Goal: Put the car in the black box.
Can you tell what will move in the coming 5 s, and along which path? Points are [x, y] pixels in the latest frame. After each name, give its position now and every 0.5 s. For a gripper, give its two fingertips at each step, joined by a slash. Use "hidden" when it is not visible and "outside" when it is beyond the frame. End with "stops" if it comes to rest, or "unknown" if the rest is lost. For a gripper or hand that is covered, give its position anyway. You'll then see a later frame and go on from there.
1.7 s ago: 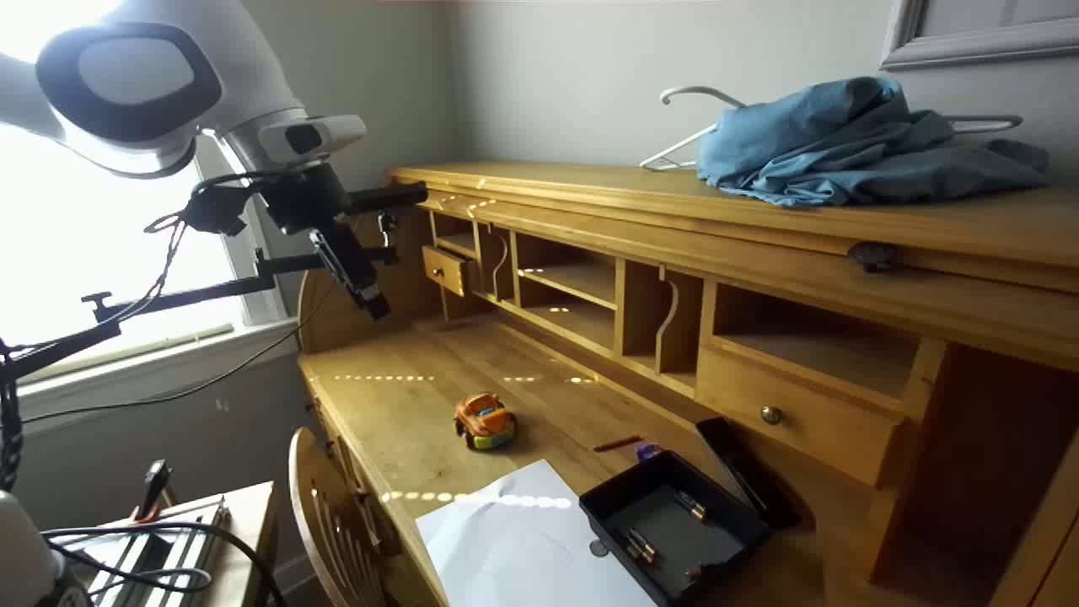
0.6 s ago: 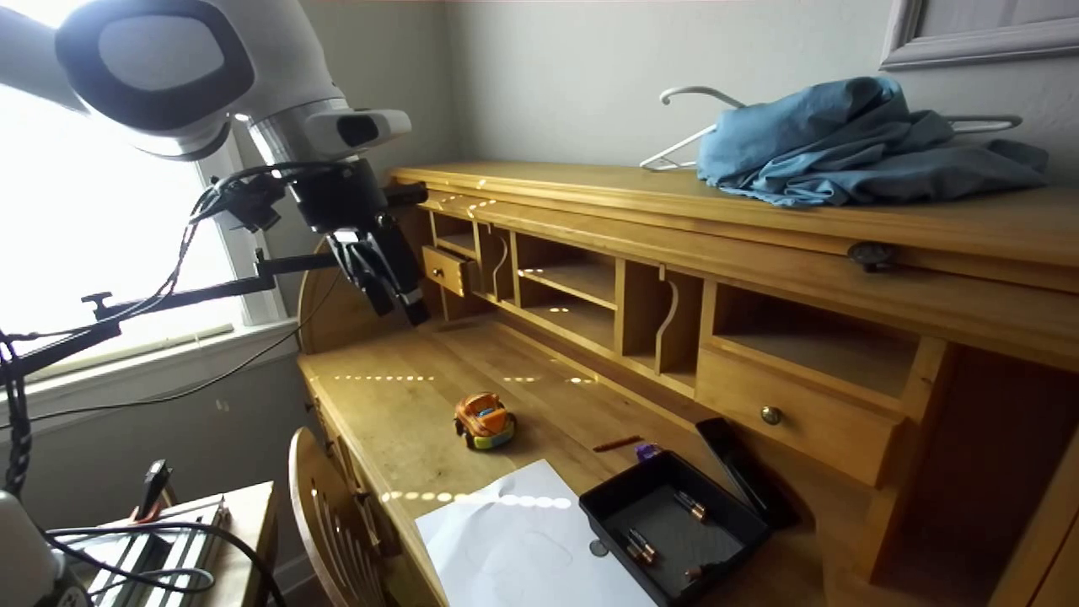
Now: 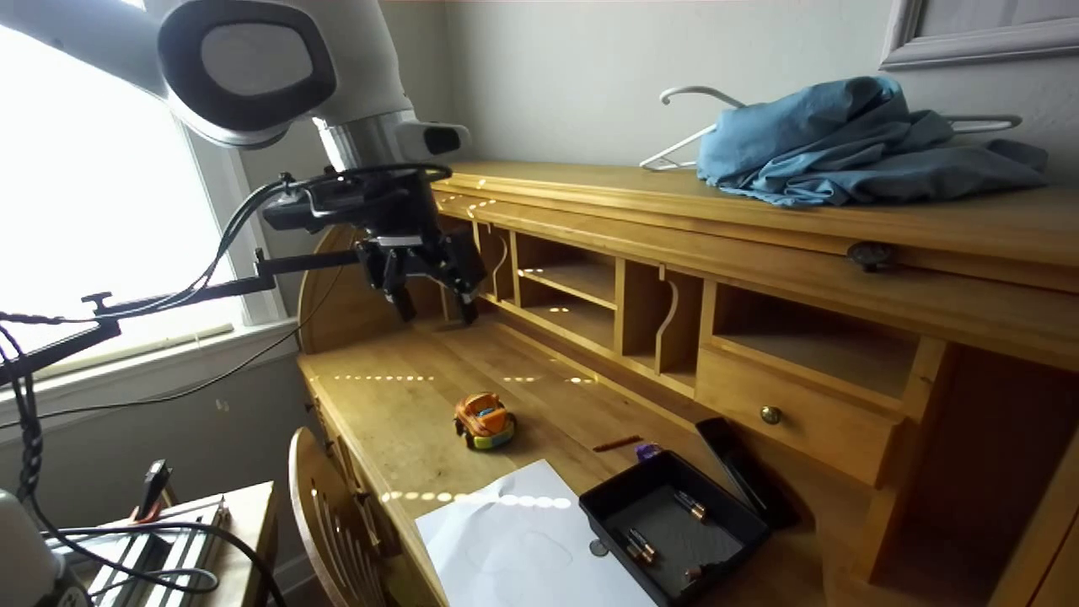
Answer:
orange toy car: [486, 422] [486, 422] [486, 422] [486, 422] [486, 422] [486, 422] [486, 422] [486, 422] [486, 415] [486, 406] [468, 403]
gripper: [471, 321]/[414, 319] [482, 342]/[419, 348] [483, 345]/[419, 350] [496, 376]/[434, 382] [517, 381]/[464, 393] [518, 398]/[469, 409] [511, 407]/[465, 418] [508, 414]/[463, 423] [505, 418]/[470, 424] [506, 411]/[470, 417] [492, 407]/[452, 404]

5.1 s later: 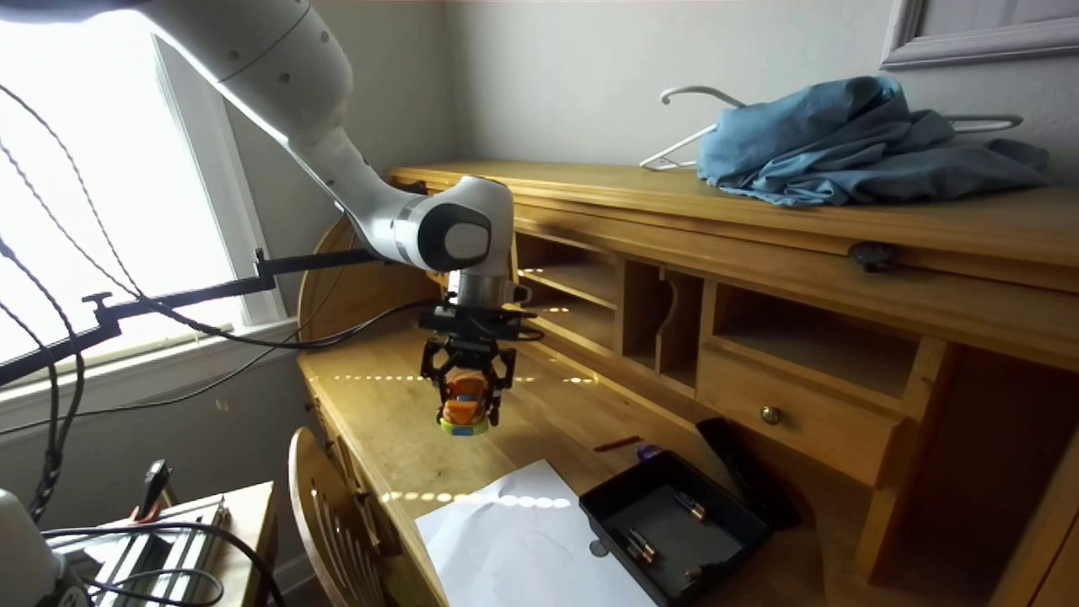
orange toy car: [465, 403] [466, 421] [471, 436] [504, 435] [538, 455] [642, 477] [668, 479] [675, 484] [672, 497] [673, 508] [676, 512]
gripper: [488, 409]/[448, 404] [478, 428]/[440, 410] [489, 451]/[456, 420] [503, 450]/[473, 416] [544, 477]/[517, 436] [642, 504]/[619, 455] [674, 506]/[653, 462] [668, 506]/[650, 464] [665, 517]/[649, 474] [665, 531]/[652, 486] [668, 534]/[655, 489]

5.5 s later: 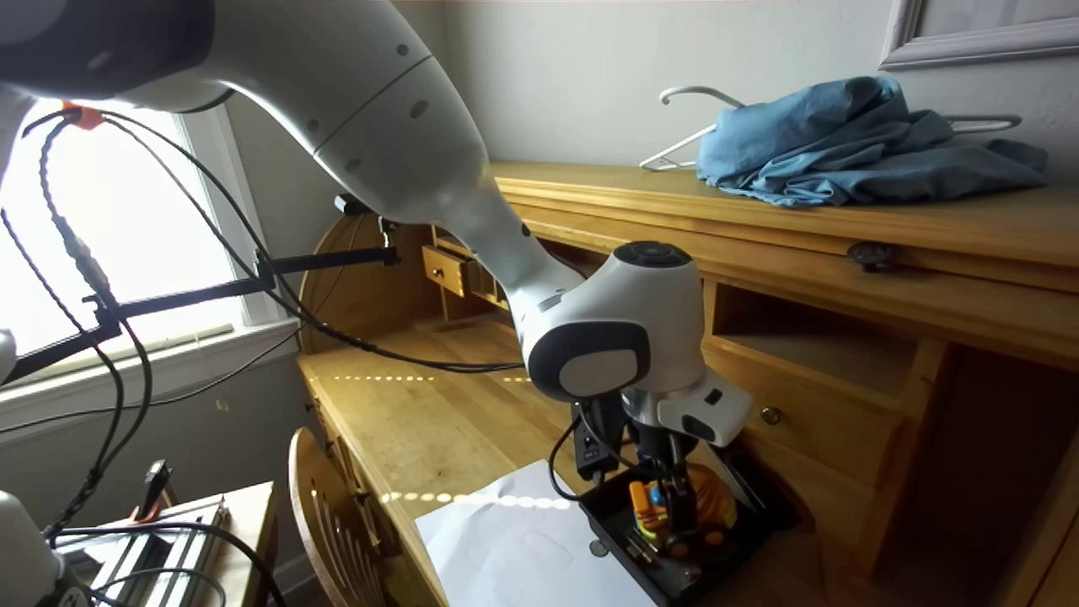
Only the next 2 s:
gripper: [676, 530]/[662, 486] [675, 533]/[661, 483] [681, 536]/[666, 479] [669, 526]/[654, 469] [619, 509]/[601, 455]

